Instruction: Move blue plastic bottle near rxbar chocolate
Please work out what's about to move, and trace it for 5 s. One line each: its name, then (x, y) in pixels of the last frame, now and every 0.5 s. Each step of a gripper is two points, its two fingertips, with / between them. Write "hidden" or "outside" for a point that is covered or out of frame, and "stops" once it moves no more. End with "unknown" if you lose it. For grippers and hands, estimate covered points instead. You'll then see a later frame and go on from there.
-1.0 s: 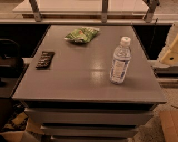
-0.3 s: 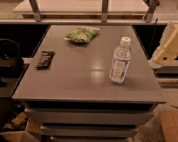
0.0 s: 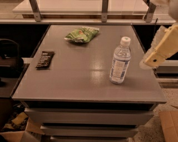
clear plastic bottle with blue label: (120, 62) (120, 62) (120, 62) (120, 62) (120, 62) (120, 62) (120, 62) (120, 62) (120, 62) (121, 60) (122, 57)
robot gripper: (141, 66)/(151, 0) (134, 72)/(144, 13) (128, 78)/(139, 27) (121, 82)/(134, 38) (119, 86)/(131, 45) (117, 89)/(129, 51) (115, 90)/(126, 57) (112, 86)/(123, 57) (111, 80)/(122, 55) (111, 73)/(120, 57) (113, 66)/(120, 57)

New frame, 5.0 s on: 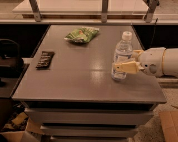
clear plastic bottle with blue label: (122, 57) (125, 51) (126, 47) (110, 44) (92, 44) (77, 43) (64, 43) (57, 43) (51, 45) stops
robot gripper: (113, 66)/(120, 57) (115, 60)/(122, 50) (116, 56)/(123, 46) (101, 54)/(107, 44) (85, 54)/(89, 43) (70, 53)/(74, 43) (59, 52)/(61, 42) (52, 53)/(54, 43) (47, 55)/(49, 45) stops

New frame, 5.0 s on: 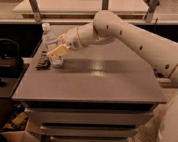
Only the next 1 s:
robot gripper: (48, 55)/(50, 45) (47, 55)/(49, 43) (48, 58)/(49, 40)

